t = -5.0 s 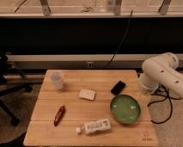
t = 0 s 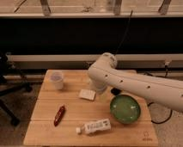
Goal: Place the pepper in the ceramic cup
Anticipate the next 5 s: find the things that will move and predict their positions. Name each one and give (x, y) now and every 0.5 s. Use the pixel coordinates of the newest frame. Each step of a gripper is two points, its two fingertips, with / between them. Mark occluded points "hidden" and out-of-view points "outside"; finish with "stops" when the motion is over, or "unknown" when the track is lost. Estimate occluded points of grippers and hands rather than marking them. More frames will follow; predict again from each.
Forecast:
robot's right gripper: (103, 102)/(89, 86) (97, 102)/(82, 87) (92, 102)/(76, 88) (89, 103)/(73, 90) (85, 105)/(68, 93) (82, 107)/(66, 95) (81, 109)/(64, 98) (80, 110)/(63, 100) (79, 112)/(62, 102) (78, 113)/(61, 104) (77, 115)/(60, 106)

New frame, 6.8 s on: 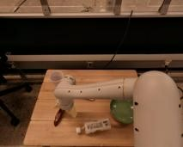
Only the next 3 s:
robot's right gripper: (74, 117)/(56, 110) (73, 118)/(56, 110) (73, 118)/(55, 110) (71, 117)/(53, 111) (70, 117)/(53, 113) (65, 116)/(59, 115) (63, 111)/(62, 111)

